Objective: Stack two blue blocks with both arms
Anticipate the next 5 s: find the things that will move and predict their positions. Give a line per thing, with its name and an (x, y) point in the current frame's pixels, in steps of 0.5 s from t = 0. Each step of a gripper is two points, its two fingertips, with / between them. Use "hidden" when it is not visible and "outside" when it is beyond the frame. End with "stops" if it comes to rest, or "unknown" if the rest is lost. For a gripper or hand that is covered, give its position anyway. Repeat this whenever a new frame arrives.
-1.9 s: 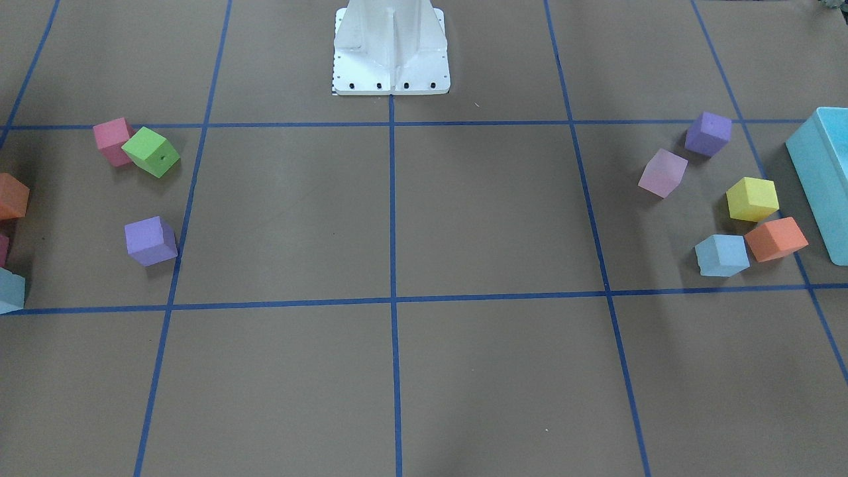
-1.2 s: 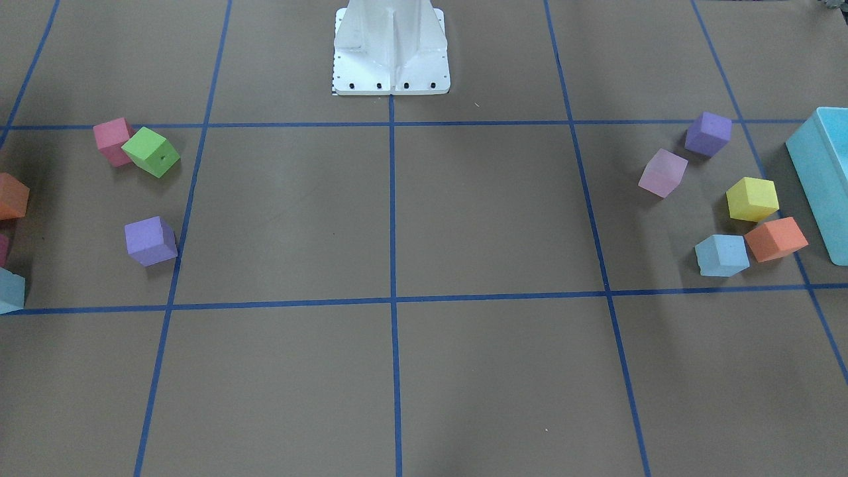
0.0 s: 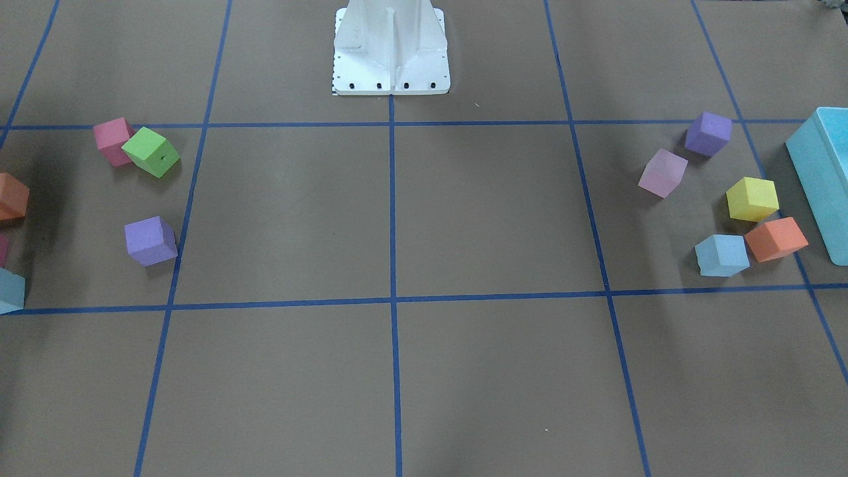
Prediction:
light blue block: (4, 291) (4, 291) (4, 291) (4, 291) (4, 292) (9, 298) (26, 300) (104, 286) (181, 272) (278, 232) (338, 205)
robot's right gripper: outside (5, 269)/outside (12, 274)/outside (15, 276)/outside (20, 277)/outside (23, 280)/outside (28, 291)/outside (38, 300)/outside (178, 271)/(140, 277) (312, 219)/(281, 221) (374, 183)/(346, 183)

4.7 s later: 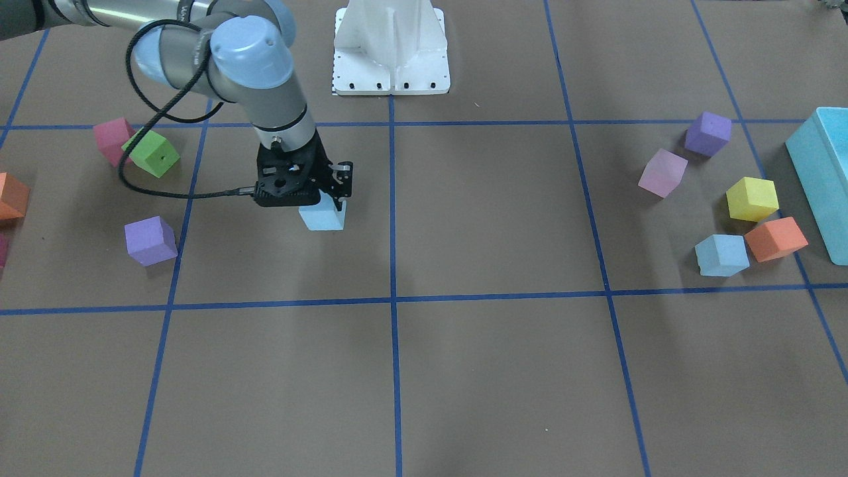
light blue block: (322, 209) (350, 202) (377, 194) (385, 197) (387, 204) (388, 208) stops
robot's left gripper: outside outside outside outside outside outside outside outside outside (838, 265)/(789, 256) (807, 276)/(755, 269)
robot's right gripper: (346, 201)/(316, 201) (388, 179)/(360, 179) (398, 189)/(371, 189) (393, 199)/(366, 200) (401, 202)/(373, 203) (407, 205)/(376, 206) (413, 205)/(370, 206) (357, 237)/(306, 242) (135, 281)/(72, 289) outside outside

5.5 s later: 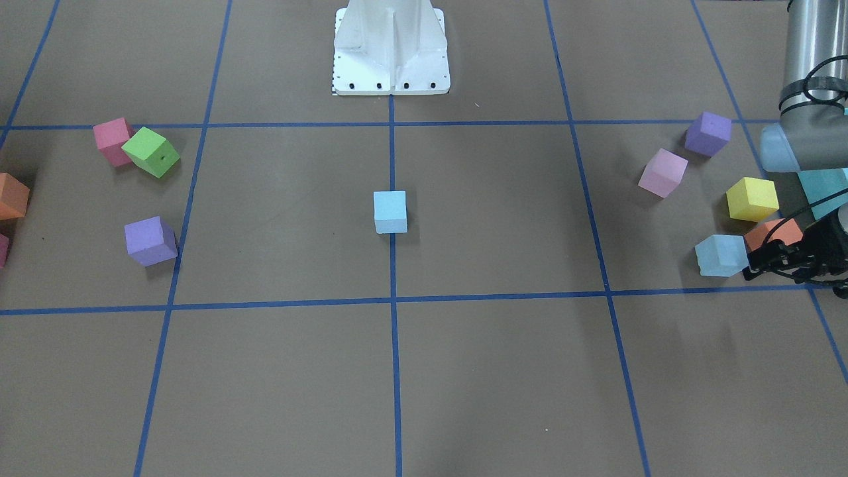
light blue block: (722, 256) (722, 256) (722, 256) (722, 256) (722, 256) (719, 257) (715, 258) (711, 259) (666, 249) (611, 236) (517, 219)
robot's left gripper: (796, 280)/(748, 276) (776, 278)/(729, 273) (765, 274)/(719, 268) (760, 263)/(715, 257) (750, 260)/(706, 253) (735, 260)/(695, 254) (729, 261)/(695, 256) (722, 264)/(692, 259) (697, 267)/(666, 261) (599, 231)/(564, 232) (477, 196)/(443, 198)

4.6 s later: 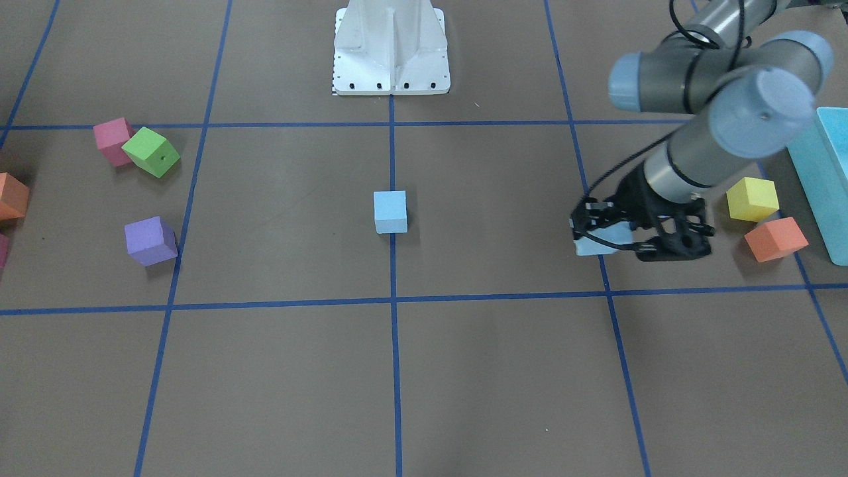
light blue block: (603, 235) (502, 217) (408, 200) (400, 198) (392, 196) stops
robot's left gripper: (576, 223)/(542, 224) (465, 195)/(432, 197) (414, 199)/(381, 201) (404, 199)/(372, 200) (404, 200)/(372, 199) (405, 200)/(373, 200) (408, 201)/(376, 200) (416, 200)/(378, 199) (416, 188)/(368, 185) (450, 166)/(394, 163) (700, 198)/(632, 187)

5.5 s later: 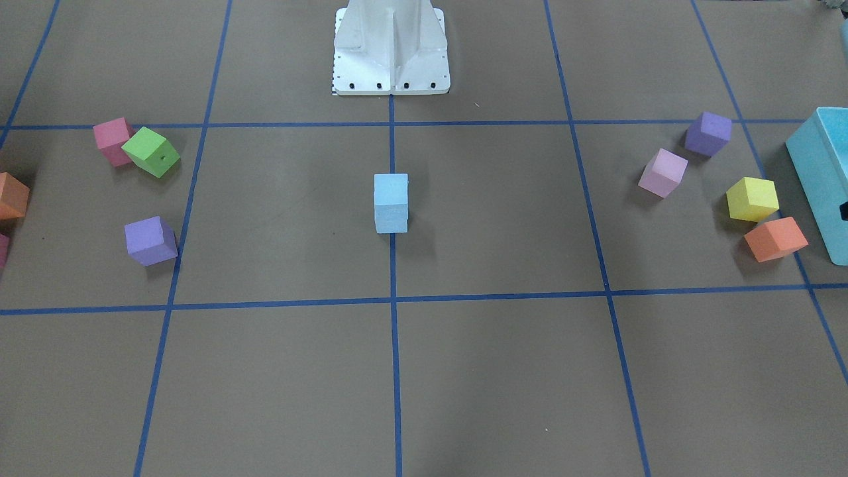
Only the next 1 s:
robot's left gripper: outside/(844, 216) outside outside

